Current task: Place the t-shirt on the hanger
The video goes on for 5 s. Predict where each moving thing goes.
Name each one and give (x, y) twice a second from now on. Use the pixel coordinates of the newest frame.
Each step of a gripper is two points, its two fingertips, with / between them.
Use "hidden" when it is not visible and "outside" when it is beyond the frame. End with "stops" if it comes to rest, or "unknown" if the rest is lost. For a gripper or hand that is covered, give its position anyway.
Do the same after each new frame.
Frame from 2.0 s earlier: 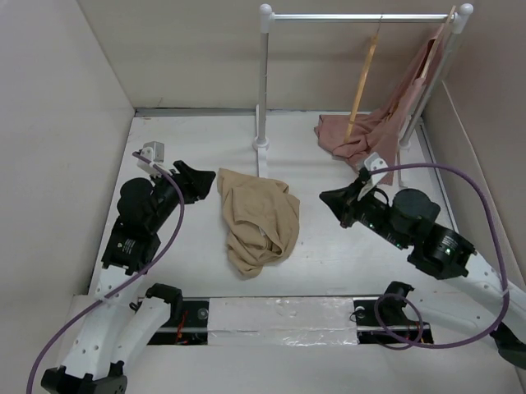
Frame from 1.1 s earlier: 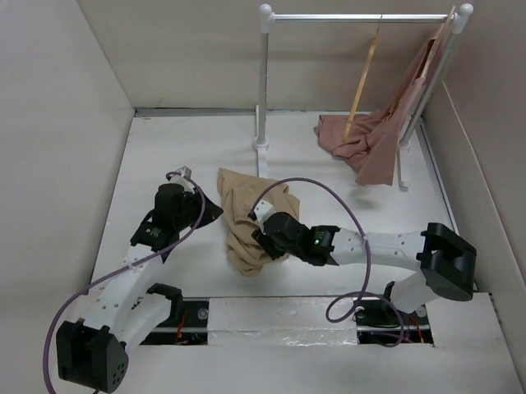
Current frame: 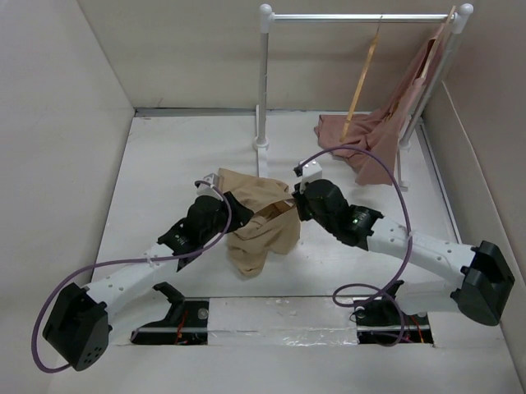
tan t-shirt: (258, 218) (259, 218) (259, 218) (259, 218) (259, 215) (255, 197) (255, 193) (259, 205) (262, 212) stops
robot's left gripper: (243, 214)/(250, 212) (252, 215)/(262, 214) (242, 208)/(258, 207) (250, 211)/(260, 212) (253, 208)/(257, 208) (249, 177)/(249, 177) (210, 51)/(210, 51) (263, 176)/(263, 176) (281, 194)/(281, 194) (288, 189)/(288, 189) (292, 192)/(292, 192)
robot's right gripper: (297, 198)/(297, 198) (299, 197)/(299, 197) (305, 201)/(305, 201) (306, 197)/(306, 197) (306, 200)/(306, 200) (299, 201)/(299, 201) (286, 119)/(286, 119) (293, 225)/(293, 225) (321, 212)/(337, 211) (345, 143)/(345, 143) (351, 70)/(377, 74)

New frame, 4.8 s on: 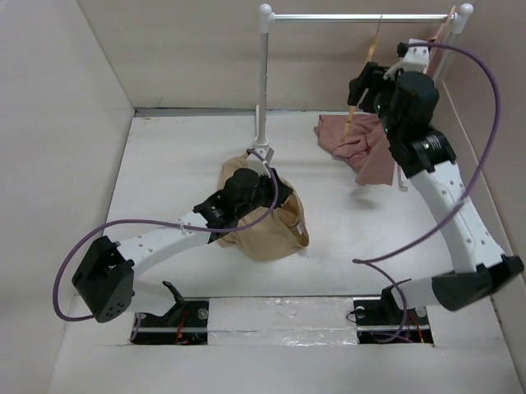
tan t-shirt: (263, 213) (263, 211) (263, 211) (263, 211) (263, 211) (262, 213) (261, 207) (260, 202) stops
wooden hanger: (359, 84) (359, 84) (371, 89) (372, 87) (393, 78) (366, 116) (358, 167) (355, 203) (348, 207) (350, 199) (339, 201)
robot's left gripper: (290, 190)/(290, 190) (293, 193)/(293, 193) (292, 193)/(292, 193) (292, 193)/(292, 193) (292, 193)/(292, 193) (288, 186)/(288, 186) (276, 157)/(276, 157) (278, 144)/(278, 144) (278, 147)/(278, 147) stops
robot's right gripper: (354, 79)/(378, 83) (354, 70)/(373, 73) (369, 73)/(377, 74) (375, 73)/(379, 74) (395, 65)/(400, 65) (372, 107)/(376, 107) (363, 179)/(366, 178) (358, 208)/(361, 206) (350, 208)/(353, 206) (358, 198)/(362, 196) (343, 204)/(345, 202)

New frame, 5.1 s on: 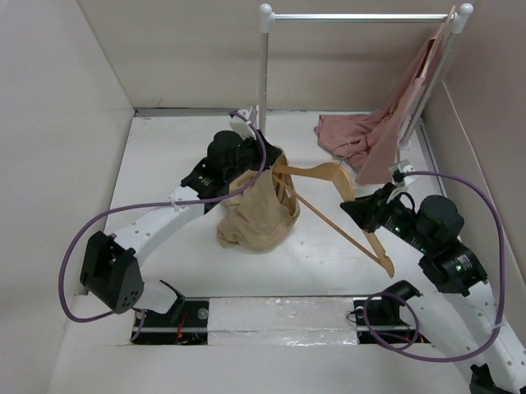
tan t-shirt: (261, 203) (256, 201) (255, 199) (257, 193) (257, 192) (256, 195) (256, 195) (255, 197) (256, 195) (256, 195) (251, 199)
wooden hanger: (334, 203) (307, 185) (321, 189) (331, 190) (336, 186) (325, 189) (347, 193) (338, 199) (344, 196) (331, 182) (297, 193)
robot's left gripper: (279, 151)/(279, 151) (281, 155)/(281, 155) (265, 147)/(265, 147) (257, 135)/(257, 135) (255, 138)/(255, 138) (260, 138)/(260, 138) (260, 136)/(260, 136) (260, 136)/(260, 136) (261, 136)/(261, 136) (262, 138)/(262, 138) (258, 141)/(258, 141)
robot's right gripper: (340, 201)/(342, 199) (312, 186)/(315, 184) (327, 188)/(330, 186) (337, 184)/(340, 183) (347, 181)/(350, 179) (338, 186)/(342, 184) (351, 196)/(353, 194) (343, 198)/(346, 197) (349, 197)/(352, 194) (331, 181)/(334, 179) (311, 195)/(313, 192)

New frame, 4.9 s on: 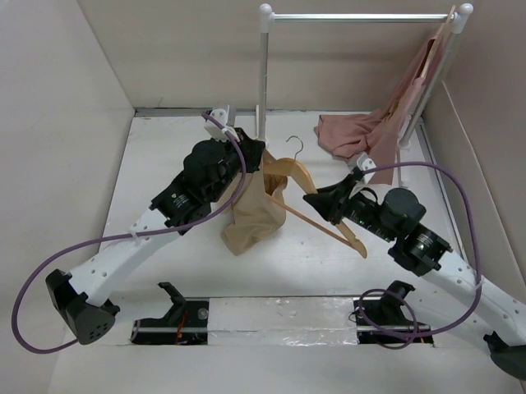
tan t-shirt: (251, 199) (247, 199) (245, 197) (242, 170) (241, 152) (252, 155) (262, 159) (263, 162) (263, 163) (271, 167) (281, 168)
wooden hanger: (297, 192) (297, 199) (277, 175) (281, 155) (288, 144) (296, 147) (304, 150) (304, 152) (303, 153) (301, 152) (307, 153)
robot's left gripper: (262, 142)/(262, 142) (265, 142)/(265, 142) (275, 156)/(275, 156) (291, 166)/(295, 167) (277, 146)/(293, 153) (234, 140)/(252, 136) (266, 127)/(285, 126) (284, 133)/(298, 134) (292, 131)/(292, 131) (333, 159)/(333, 159) (339, 172)/(339, 172)
robot's right gripper: (303, 194)/(306, 191) (308, 204)/(310, 201) (283, 177)/(284, 175) (277, 163)/(278, 162) (305, 151)/(307, 149) (321, 150)/(323, 148) (322, 156)/(324, 154) (319, 158)/(321, 156) (317, 158)/(319, 156) (314, 156)/(316, 154) (320, 160)/(322, 159)

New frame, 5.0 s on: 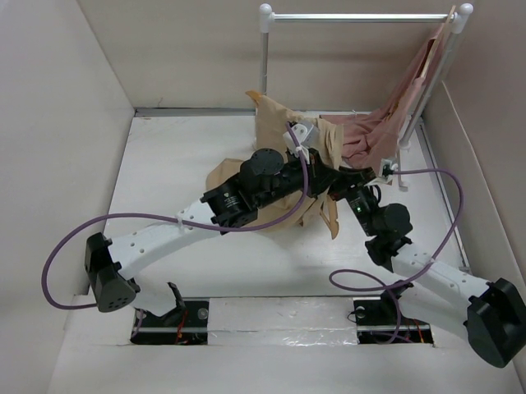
tan t-shirt: (281, 168) (287, 163) (289, 166) (284, 169) (279, 170) (273, 175) stops
wooden hanger: (307, 154) (319, 145) (320, 147) (315, 151) (306, 153) (297, 160) (290, 160) (285, 158) (283, 161) (279, 164) (273, 162)
robot's left gripper: (339, 173)/(339, 173) (334, 167)/(351, 177) (288, 123)/(308, 121) (304, 128)/(321, 123) (299, 128)/(312, 118) (296, 127)/(302, 119) (295, 128)/(302, 118) (295, 129)/(296, 126) (293, 140)/(294, 138) (288, 140)/(288, 138) (287, 139)/(287, 137)
robot's right gripper: (321, 160)/(323, 159) (334, 154)/(336, 154) (333, 158)/(335, 157) (327, 160)/(330, 159) (317, 161)/(320, 159) (309, 167)/(312, 166) (299, 168)/(302, 167) (294, 179)/(297, 177) (284, 183)/(299, 173) (315, 198)/(315, 198) (310, 212)/(321, 209)

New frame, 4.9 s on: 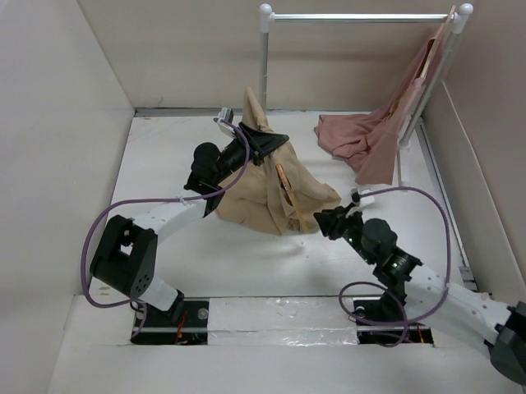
tan t-shirt: (270, 178) (268, 177) (268, 177) (268, 177) (267, 177) (259, 165) (255, 158) (246, 153) (248, 166) (246, 171) (250, 188)
wooden hanger: (274, 163) (270, 162) (270, 162) (271, 162) (271, 161) (259, 145) (253, 137) (242, 136) (236, 146) (233, 153) (236, 179)
robot's left gripper: (286, 139)/(286, 137) (283, 138)/(283, 136) (283, 138)/(283, 136) (283, 138)/(283, 136) (283, 138)/(283, 136) (270, 107)/(270, 105) (259, 89)/(258, 86) (245, 88)/(243, 85) (246, 87)/(245, 84) (242, 97)/(240, 95) (246, 137)/(245, 134)
robot's right gripper: (314, 211)/(322, 209) (301, 203)/(318, 198) (309, 192)/(309, 192) (305, 190)/(322, 186) (304, 191)/(304, 191) (301, 218)/(301, 218) (285, 235)/(285, 235) (291, 205)/(291, 205) (263, 255)/(263, 255) (265, 251)/(265, 251) (268, 229)/(286, 216)

